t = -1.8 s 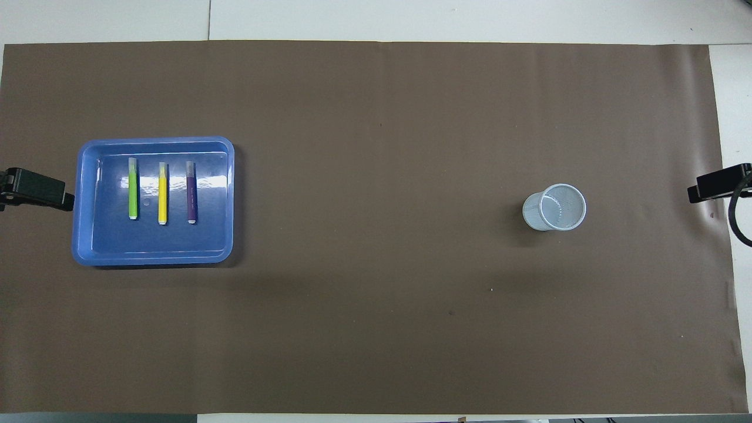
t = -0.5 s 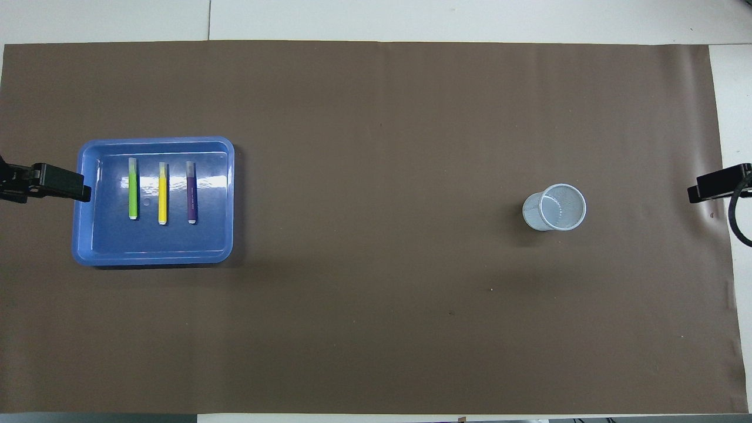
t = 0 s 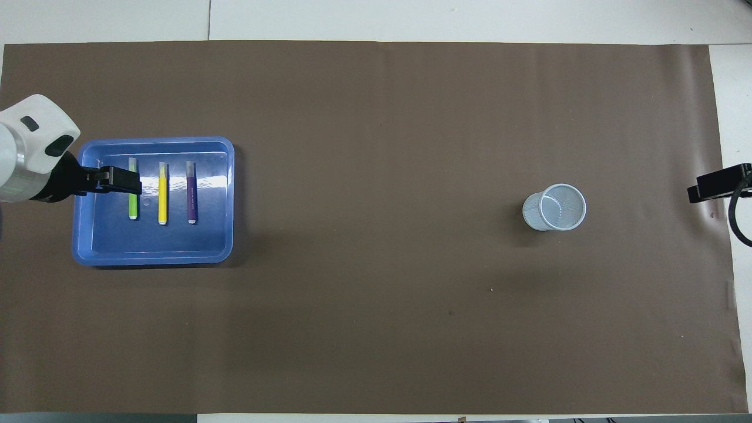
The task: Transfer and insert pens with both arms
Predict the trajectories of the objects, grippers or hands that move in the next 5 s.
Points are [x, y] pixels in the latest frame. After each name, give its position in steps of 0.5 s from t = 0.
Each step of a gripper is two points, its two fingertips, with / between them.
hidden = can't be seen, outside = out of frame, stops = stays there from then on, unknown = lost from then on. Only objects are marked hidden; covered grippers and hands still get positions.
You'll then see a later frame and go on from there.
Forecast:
purple pen: [192, 193] [192, 193] [192, 193] [192, 193] [192, 193] [192, 193] [192, 189] [189, 179] [199, 166] [281, 169] [330, 162]
robot's left gripper: [139, 187]/[88, 189] [195, 193]/[151, 194] [205, 208]/[163, 209] [206, 209]/[167, 211] [213, 194]/[175, 196] [211, 188]/[177, 190] [197, 185]/[190, 185] [188, 171]/[180, 172] [197, 156]/[189, 159] [277, 155]/[271, 163] [323, 155]/[322, 165]
robot's right gripper: outside/[694, 195] outside/[694, 195] outside/[694, 195] outside/[694, 195] outside/[694, 195] outside/[693, 197] [744, 194]/[681, 199] [717, 199]/[659, 204] [668, 191]/[621, 194] [588, 192]/[554, 173] [519, 177]/[493, 144]

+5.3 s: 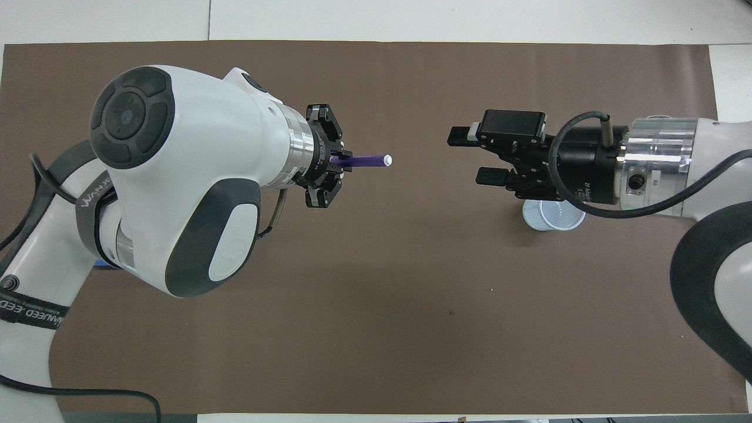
purple pen: [351, 162] [384, 177] [385, 179] [387, 179] [387, 179] [384, 177] [386, 178] [416, 184] [502, 184] [561, 183] [567, 193]
robot's left gripper: [344, 155]/[344, 166] [375, 169]/[374, 181] [376, 170]/[375, 182] [377, 170]/[376, 182] [377, 171]/[376, 182] [375, 169]/[375, 181] [375, 167]/[375, 183] [372, 145]/[363, 206] [327, 163]/[294, 209] [246, 167]/[199, 183] [186, 169]/[140, 176]
robot's right gripper: [475, 174]/[449, 138] [439, 183]/[415, 153] [432, 186]/[408, 158] [419, 186]/[396, 161] [411, 180]/[398, 167] [408, 177]/[402, 171] [408, 177]/[402, 171] [424, 186]/[417, 182] [523, 178]/[514, 179] [595, 162]/[586, 167] [591, 182]/[582, 186]

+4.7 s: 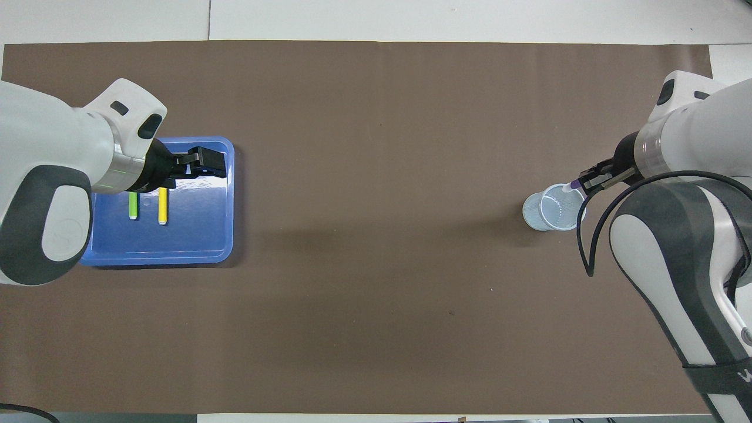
purple pen: [573, 186] [564, 197] [557, 206] [555, 214] [551, 215] [549, 211] [549, 209] hidden hidden hidden hidden
yellow pen: [163, 193] [163, 193] [163, 193] [163, 193] [163, 193] [154, 193] [157, 192] [208, 189] [275, 183] [319, 181] [350, 189]
robot's left gripper: [219, 170]/[173, 181] [180, 176]/[135, 178] [173, 187]/[131, 179] [179, 187]/[140, 181] [180, 185]/[149, 183] [158, 186]/[151, 186] [150, 183]/[142, 184] [209, 184]/[202, 189] [266, 172]/[263, 180] [309, 172]/[309, 182] [342, 185]/[342, 195]
robot's right gripper: [594, 172]/[586, 177] [586, 188]/[577, 191] [572, 197]/[563, 201] [594, 183]/[554, 200] [577, 171]/[536, 180] [551, 174]/[519, 158] [525, 173]/[496, 147] [474, 168]/[449, 132] [425, 178]/[397, 143] [418, 178]/[390, 152] [390, 178]/[361, 158]

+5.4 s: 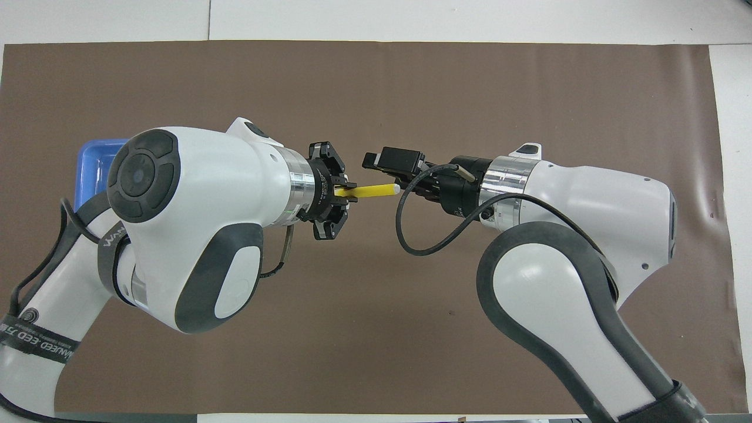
yellow pen: [362, 192] [362, 186] [362, 186] [362, 186] [361, 185] [361, 183] [368, 182] [431, 176] [546, 182] [569, 199] [565, 204]
robot's left gripper: [350, 186]/[350, 196] [350, 180]/[350, 190] [350, 180]/[351, 190] [350, 179]/[351, 189] [350, 179]/[351, 189] [349, 178]/[350, 188] [348, 169]/[351, 198] [305, 140]/[301, 197] [228, 141]/[203, 185] [170, 164]/[132, 186] [141, 187]/[96, 186]
robot's right gripper: [395, 180]/[366, 162] [403, 184]/[378, 170] [395, 187]/[371, 174] [384, 188]/[367, 179] [386, 184]/[371, 175] [381, 180]/[375, 176] [384, 178]/[377, 174] [452, 168]/[443, 167] [576, 160]/[567, 165] [583, 181]/[574, 186] [587, 187]/[564, 201]

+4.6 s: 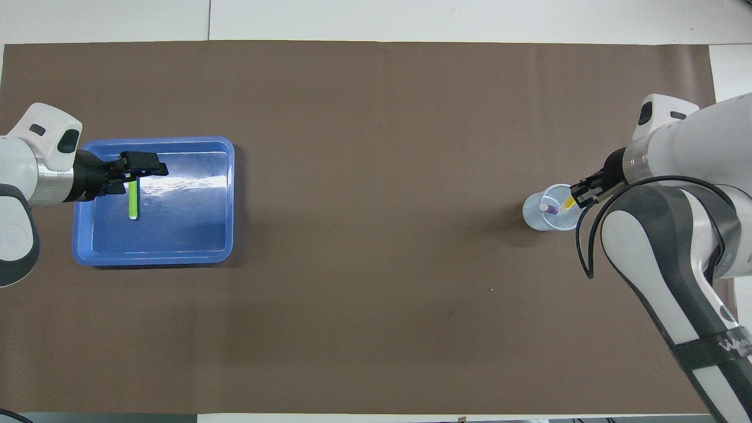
green pen: [133, 189] [133, 189] [133, 189] [133, 189] [133, 188] [128, 182] [172, 180] [223, 168] [280, 171] [317, 177] [336, 179]
robot's left gripper: [163, 168]/[123, 186] [144, 185]/[100, 182] [145, 181]/[105, 179] [146, 187]/[112, 186] [136, 190]/[128, 189] [127, 184]/[120, 185] [177, 173]/[171, 178] [226, 161]/[224, 169] [282, 165]/[280, 175] [330, 177]/[329, 187] [338, 172]/[338, 182]
robot's right gripper: [582, 184]/[574, 189] [589, 185]/[560, 203] [559, 177]/[526, 187] [480, 172]/[459, 160] [391, 170]/[371, 145] [387, 174]/[367, 149] [387, 175]/[367, 149] [391, 170]/[372, 146] [387, 173]/[366, 151] [372, 181]/[350, 161] [370, 183]/[348, 164]

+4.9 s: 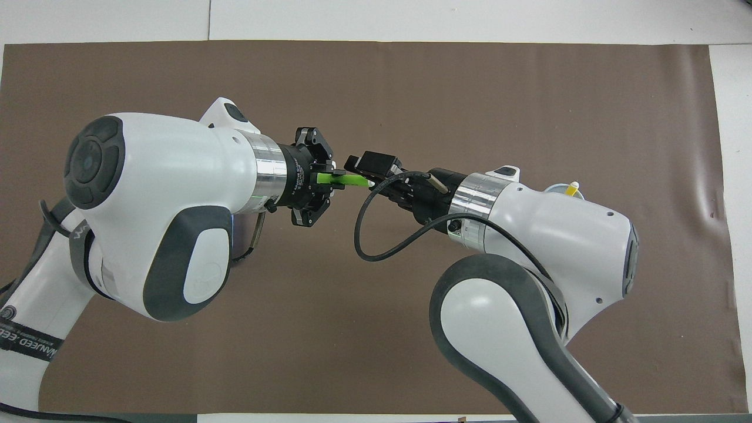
green pen: [336, 179] [336, 178] [337, 177] [353, 179] [432, 183] [532, 192] [578, 206] [567, 206] stops
robot's left gripper: [338, 172]/[338, 182] [338, 171]/[338, 181] [338, 170]/[338, 180] [339, 154]/[333, 198] [301, 138]/[277, 186] [253, 138]/[214, 169] [187, 154]/[138, 168] [111, 181]/[50, 188] [75, 186]/[6, 188] [85, 205]/[19, 204] [83, 198]/[16, 197]
robot's right gripper: [370, 183]/[348, 163] [362, 179]/[351, 169] [361, 177]/[354, 172] [362, 177]/[355, 171] [452, 172]/[443, 170] [585, 170]/[576, 175] [594, 186]/[586, 192] [584, 189]/[571, 197] [649, 158]/[597, 181] outside/[721, 196] outside/[708, 196]

